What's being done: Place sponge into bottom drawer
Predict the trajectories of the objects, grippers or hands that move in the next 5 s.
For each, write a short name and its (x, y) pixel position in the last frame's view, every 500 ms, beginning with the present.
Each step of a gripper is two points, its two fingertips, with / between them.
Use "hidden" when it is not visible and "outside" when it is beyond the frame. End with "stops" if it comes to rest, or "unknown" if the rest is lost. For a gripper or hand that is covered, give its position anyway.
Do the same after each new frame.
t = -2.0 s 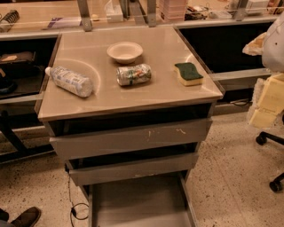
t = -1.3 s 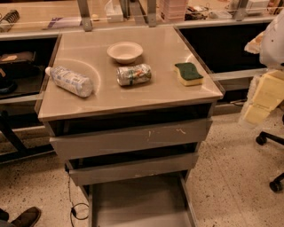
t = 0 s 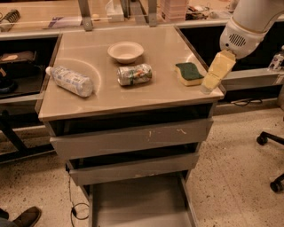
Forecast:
robot gripper with yellow fingers: (205, 91)/(233, 58) (197, 88)/(227, 59) (189, 84)/(220, 61) (179, 77)/(210, 61) (169, 74)/(202, 61) (169, 75)/(203, 63) (169, 77)/(203, 65) (170, 81)/(202, 69) (173, 83)/(200, 72) (176, 82)/(198, 72) (180, 82)/(196, 73)

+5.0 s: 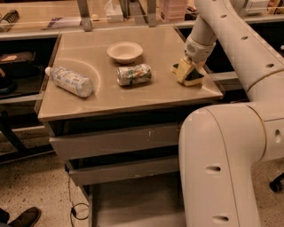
green and yellow sponge: (188, 74) (188, 74) (189, 74) (198, 76) (203, 84) (205, 91) (206, 95) (211, 114) (210, 132) (199, 149) (189, 167)
robot gripper with yellow fingers: (180, 82)/(196, 73) (180, 82)/(196, 73) (181, 82)/(197, 73) (189, 84)/(207, 75) (192, 92)/(211, 83) (194, 99)/(214, 90) (196, 104)/(216, 93) (200, 123)/(222, 112) (198, 140)/(220, 128) (188, 157)/(209, 146) (178, 175)/(199, 164)

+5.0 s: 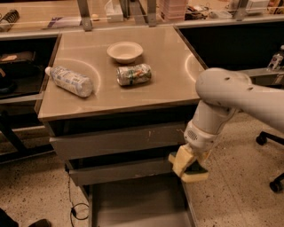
green and yellow sponge: (189, 167) (182, 177) (174, 187) (165, 204) (160, 209) (157, 214) (154, 218) (152, 219) (151, 221) (148, 221) (139, 222)
robot gripper with yellow fingers: (178, 175)/(199, 164) (170, 184)/(192, 174) (163, 193)/(185, 184) (154, 209)/(176, 204) (150, 213)/(171, 211) (147, 217)/(167, 216) (145, 220)/(163, 222) (143, 221)/(161, 224) (142, 222)/(160, 225) (139, 222)/(156, 225) (130, 222)/(146, 225)

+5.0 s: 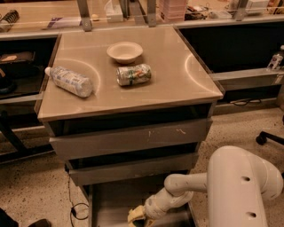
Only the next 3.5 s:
green and yellow sponge: (139, 222) (135, 219) (134, 216) stops
robot gripper with yellow fingers: (130, 222)/(146, 225) (126, 219)/(142, 225) (126, 215)/(142, 222) (126, 213)/(142, 221) stops

